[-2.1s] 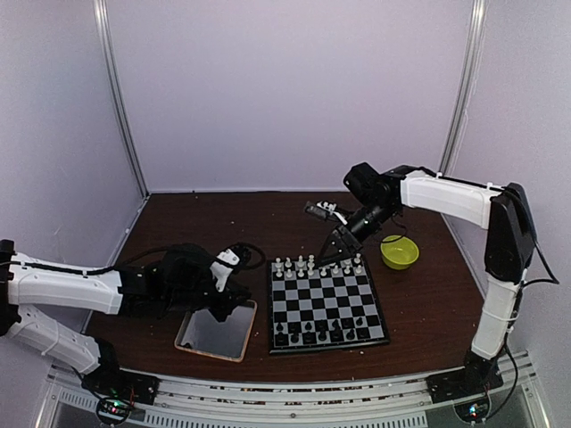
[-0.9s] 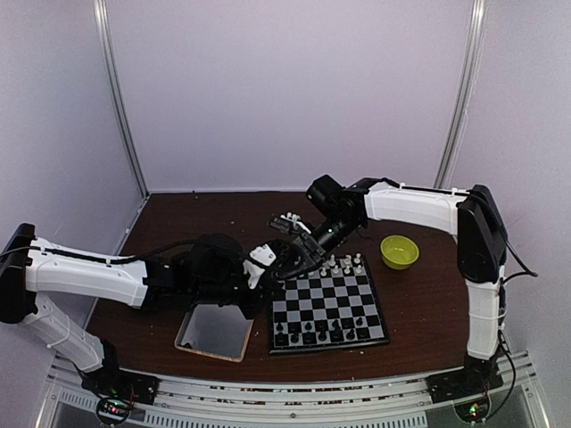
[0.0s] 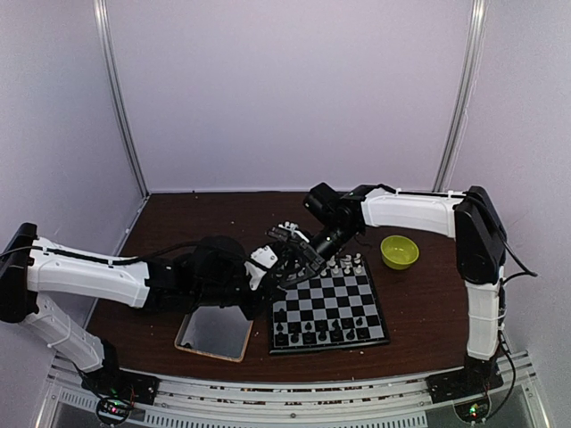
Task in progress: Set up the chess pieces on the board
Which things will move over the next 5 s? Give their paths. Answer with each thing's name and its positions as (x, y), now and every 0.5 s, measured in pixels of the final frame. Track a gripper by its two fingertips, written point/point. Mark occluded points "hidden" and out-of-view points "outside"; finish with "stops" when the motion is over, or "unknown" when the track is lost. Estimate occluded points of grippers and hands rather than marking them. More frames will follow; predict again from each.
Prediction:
robot's left gripper: (277, 285)/(284, 294) (241, 256)/(260, 273) (231, 283)/(243, 291) (224, 294)/(238, 300) (228, 304)/(238, 309) (214, 286)/(229, 290) (193, 283)/(212, 284) (192, 287)/(212, 289) (193, 289)/(212, 290) stops
robot's right gripper: (281, 286)/(282, 287) (313, 263)/(314, 262) (315, 278)/(314, 264) (281, 305)/(274, 290) (283, 309)/(276, 296) (284, 304)/(278, 290) (277, 306)/(270, 293) (280, 316)/(272, 304) (279, 316)/(273, 307) (282, 316)/(276, 308) (283, 315)/(279, 310)

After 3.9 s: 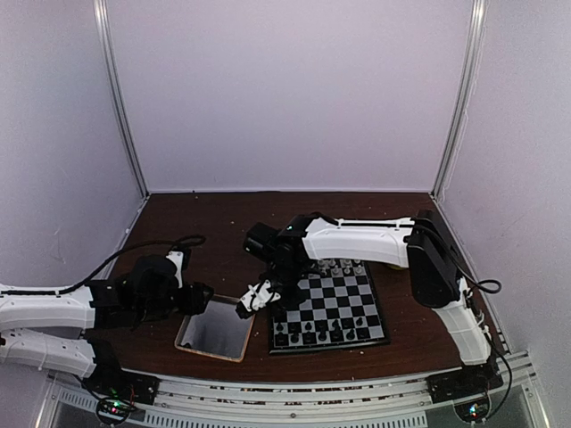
robot's left gripper: (193, 289)/(212, 290) (193, 291)/(213, 293) (195, 292)/(214, 293) (200, 293)/(216, 296) (233, 295)/(241, 305) (266, 289)/(272, 299) (274, 290)/(278, 298) (272, 290)/(277, 298) (270, 299)/(273, 307) (273, 307)/(276, 314) (278, 306)/(281, 311)
robot's right gripper: (279, 316)/(272, 307) (282, 316)/(276, 308) (283, 315)/(278, 309) (285, 311)/(283, 307) (286, 290)/(287, 287) (279, 293)/(280, 292) (279, 293)/(279, 291) (279, 294)/(279, 292) (310, 266)/(310, 262) (363, 247)/(366, 237) (365, 245)/(368, 235)

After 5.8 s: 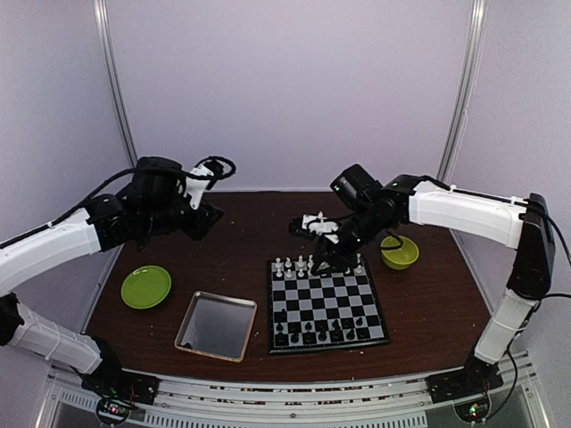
black chess pawn: (282, 315) (282, 315) (282, 315) (288, 312) (333, 303) (367, 301) (370, 312) (372, 319) stops
robot's left gripper: (210, 205)/(223, 215) (182, 188)/(201, 199) (183, 187)/(201, 199) (186, 190)/(204, 202) (191, 196)/(208, 209) (196, 199)/(212, 211) (197, 203)/(213, 216) (199, 205)/(214, 218) (200, 206)/(215, 218) (197, 236)/(208, 243) (180, 313)/(190, 320)
robot's right gripper: (314, 273)/(315, 261) (290, 308)/(289, 295) (286, 314)/(285, 302) (284, 313)/(283, 309) (311, 293)/(311, 292) (371, 302)/(371, 301) (370, 310)/(370, 309) (373, 318)/(373, 316) (373, 320)/(373, 313) (380, 287)/(381, 278) (380, 287)/(381, 278)

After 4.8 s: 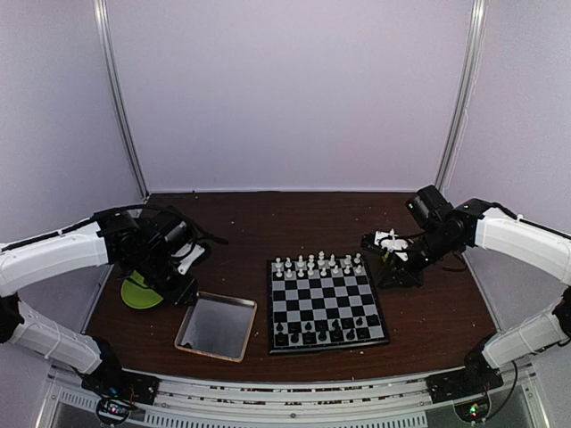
robot's left gripper: (185, 295)/(195, 302) (180, 329)/(190, 337) (180, 334)/(188, 343) (181, 333)/(188, 339) (184, 332)/(196, 333) (183, 341)/(196, 342) (201, 341)/(210, 342) (199, 328)/(210, 328) (184, 341)/(198, 336) (186, 344)/(199, 339) (188, 346)/(201, 341)

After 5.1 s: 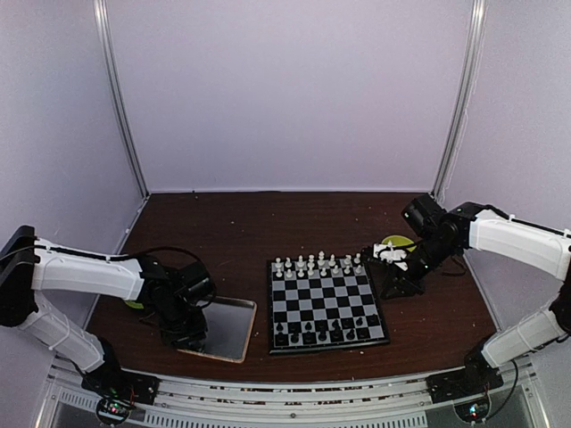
black chess piece: (196, 348) (204, 348) (206, 349) (207, 350) (208, 350) (227, 327) (226, 330) (221, 333) (221, 333) (220, 328) (236, 308)
robot's left gripper: (190, 347)/(203, 342) (205, 340)/(216, 338) (205, 347)/(216, 348) (201, 351)/(211, 354) (205, 350)/(210, 352) (226, 318)/(227, 319) (223, 321)/(229, 325) (218, 326)/(226, 331) (218, 328)/(225, 332) (217, 327)/(221, 330) (242, 292)/(246, 294)
robot's right gripper: (382, 297)/(382, 288) (382, 297)/(383, 289) (382, 298)/(383, 290) (382, 299)/(383, 290) (382, 299)/(383, 290) (382, 300)/(382, 291) (381, 302)/(382, 293) (381, 302)/(382, 294) (381, 302)/(381, 294) (374, 283)/(375, 275) (319, 267)/(321, 262)

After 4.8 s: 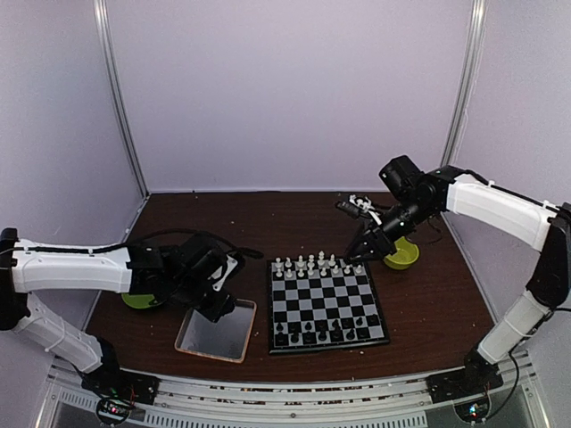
black chess piece: (220, 318) (261, 293) (271, 282) (273, 279) (273, 278) (277, 275) (299, 256) (351, 286) (380, 315) (378, 327) (378, 329)
robot's left gripper: (227, 305)/(231, 308) (258, 288)/(262, 290) (266, 283)/(270, 285) (266, 281)/(270, 283) (262, 280)/(267, 282) (262, 280)/(266, 282) (239, 262)/(257, 271) (233, 258)/(251, 266) (234, 258)/(252, 267) stops
robot's right gripper: (345, 262)/(346, 256) (289, 267)/(292, 264) (271, 271)/(275, 270) (268, 274)/(271, 273) (268, 277)/(270, 277) (268, 276)/(269, 276) (300, 255)/(300, 255) (373, 283)/(374, 281) (383, 321)/(383, 318) (382, 322)/(381, 319) (380, 328)/(379, 325)

